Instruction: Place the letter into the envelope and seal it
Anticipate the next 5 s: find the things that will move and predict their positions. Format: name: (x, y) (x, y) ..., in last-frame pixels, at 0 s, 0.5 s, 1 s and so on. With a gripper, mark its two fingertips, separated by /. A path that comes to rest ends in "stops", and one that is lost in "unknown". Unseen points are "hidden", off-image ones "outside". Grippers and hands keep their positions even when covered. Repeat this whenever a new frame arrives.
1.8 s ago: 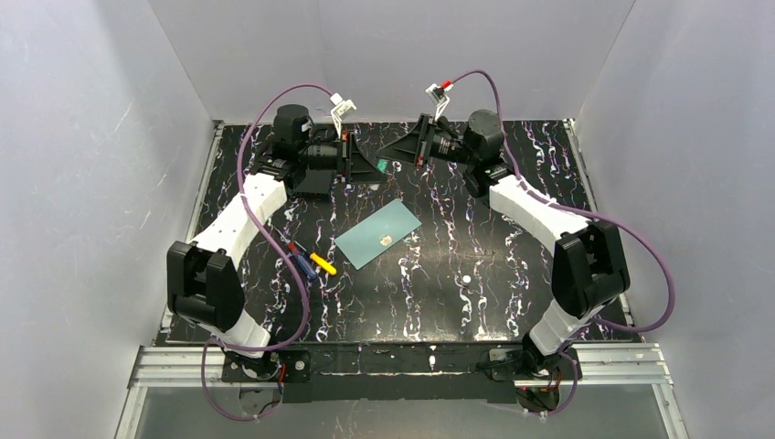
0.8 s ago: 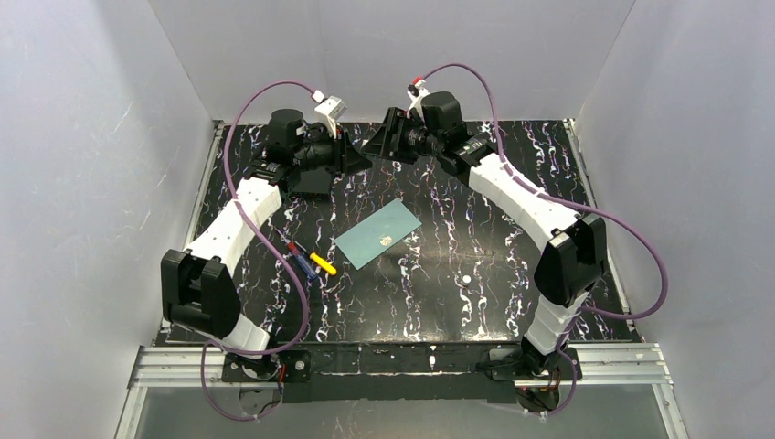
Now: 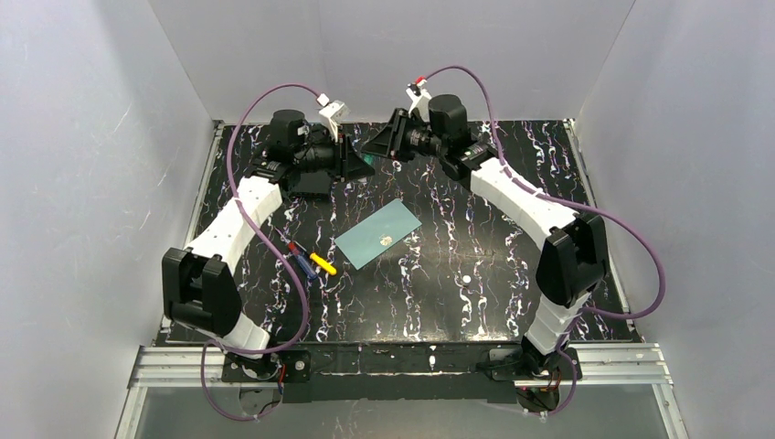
robot's left gripper: (372, 168)/(375, 170) (385, 175)/(385, 177) (377, 162)/(380, 164) (375, 166)/(378, 167) (385, 179)/(384, 181) (381, 166)/(383, 168) (374, 167)/(377, 169) (375, 169)/(378, 171) (382, 178)/(382, 181) (380, 165)/(382, 167) (380, 163)/(382, 164)
robot's right gripper: (364, 148)/(368, 149) (374, 152)/(374, 150) (365, 139)/(373, 142) (368, 145)/(370, 146) (375, 159)/(375, 157) (367, 147)/(377, 151) (367, 146)/(374, 149) (370, 147)/(370, 148) (369, 157)/(368, 156) (363, 134)/(365, 134) (366, 136)/(366, 136)

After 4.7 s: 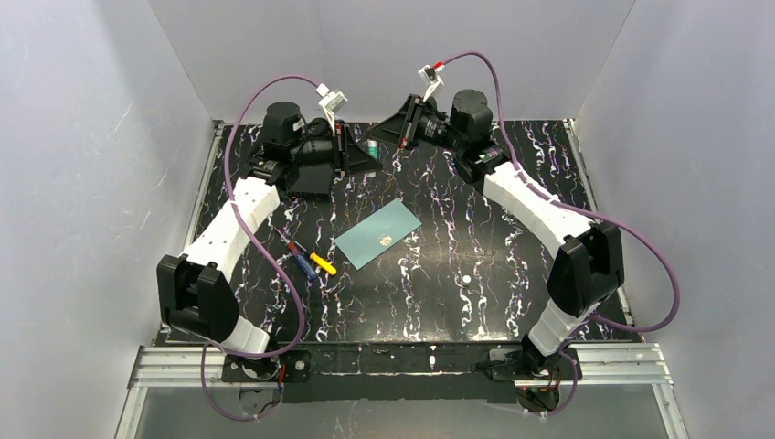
green and white glue stick: (373, 154) (371, 155) (367, 157) (366, 162) (365, 160) (357, 159) hidden (356, 164) (359, 176) (360, 186) (358, 191)
robot's left gripper: (380, 162)/(382, 164) (379, 164)/(381, 164) (376, 162)/(378, 162) (375, 162)/(378, 162) (373, 158)/(375, 157) (361, 152)/(364, 149) (360, 157)/(363, 154) (355, 163)/(368, 152) (358, 171)/(364, 157) (360, 188)/(362, 179) (361, 189)/(362, 186)
robot's right gripper: (365, 133)/(365, 133) (366, 137)/(371, 137) (361, 138)/(368, 141) (362, 143)/(363, 144) (362, 141)/(367, 143) (363, 158)/(380, 154) (353, 169)/(367, 165) (356, 170)/(359, 168) (370, 183)/(372, 180) (371, 194)/(372, 191) (367, 198)/(367, 194)

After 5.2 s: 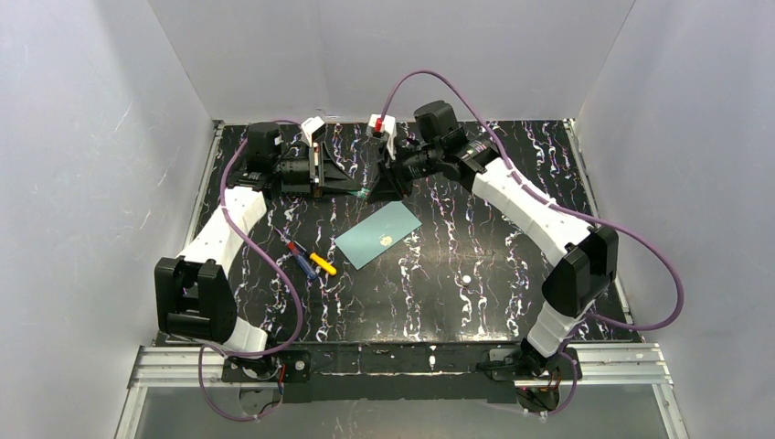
green and white glue stick: (357, 193) (346, 195) (336, 196) (331, 196) (331, 197) (332, 199) (336, 196) (347, 180) (359, 145) (361, 132) (363, 135)
small white glue cap: (466, 279) (466, 279) (466, 279) (466, 279) (466, 279) (465, 280) (456, 273) (429, 231) (389, 155) (384, 134) (378, 136)
robot's left gripper: (361, 190)/(362, 187) (349, 186)/(352, 184) (322, 189)/(327, 188) (325, 191)/(330, 190) (327, 193)/(332, 192) (327, 194)/(332, 193) (328, 194)/(332, 193) (345, 178)/(348, 176) (353, 132)/(354, 129) stops
robot's right gripper: (366, 198)/(367, 195) (380, 187)/(400, 174) (450, 248)/(474, 247) (458, 276)/(474, 276) (457, 275)/(472, 275) (462, 278)/(468, 278) (461, 280)/(467, 279) (417, 217)/(422, 217) (386, 146)/(388, 148) (386, 129)/(387, 131) (381, 131)/(382, 133)

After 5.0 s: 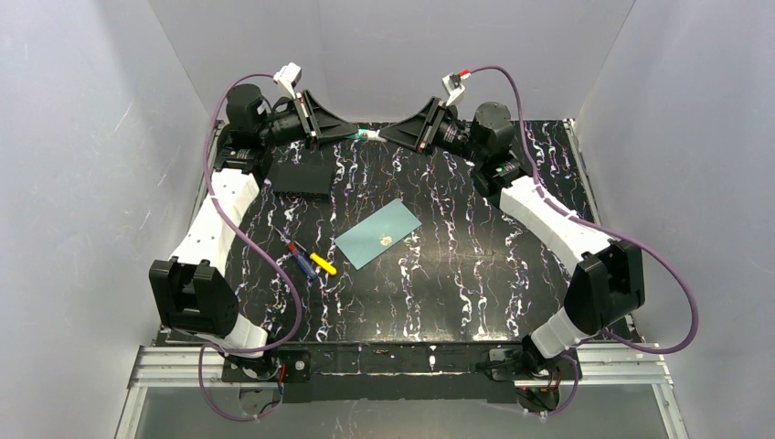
robot's left gripper: (357, 131)/(358, 128) (358, 133)/(360, 130) (359, 134)/(360, 131) (359, 133)/(361, 130) (359, 131)/(360, 128) (359, 132)/(360, 129) (359, 127)/(360, 124) (360, 122)/(360, 119) (363, 132)/(363, 130) (371, 132)/(372, 130) (376, 126)/(377, 124)

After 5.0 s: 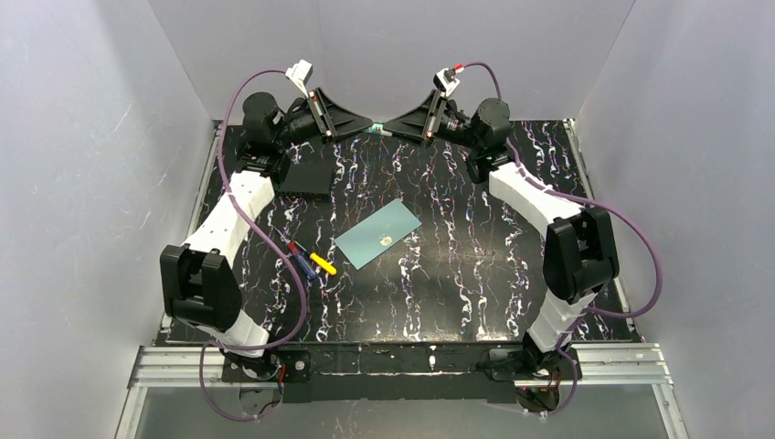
green and white glue stick: (375, 127) (377, 126) (384, 133) (391, 138) (390, 139) (389, 141) (390, 149) (374, 183) (334, 205) (329, 215) (331, 205)
small white glue cap: (385, 130) (387, 132) (394, 139) (399, 142) (398, 143) (397, 144) (399, 153) (384, 185) (345, 206) (340, 215) (341, 202)
robot's left gripper: (376, 126)/(377, 124) (382, 118)/(383, 116) (400, 137)/(401, 134) (393, 131)/(394, 128) (393, 132)/(394, 129) (392, 134)/(393, 130) (390, 131)/(391, 128) (371, 179)/(372, 175) (331, 210)/(332, 205) (327, 223)/(329, 211) (320, 214)/(328, 192)
robot's right gripper: (380, 127)/(380, 129) (381, 124)/(380, 127) (394, 127)/(392, 138) (399, 146)/(400, 154) (402, 143)/(402, 146) (399, 143)/(398, 145) (395, 138)/(394, 141) (409, 153)/(414, 171) (419, 176)/(431, 193) (429, 173)/(441, 192) (434, 174)/(447, 191)

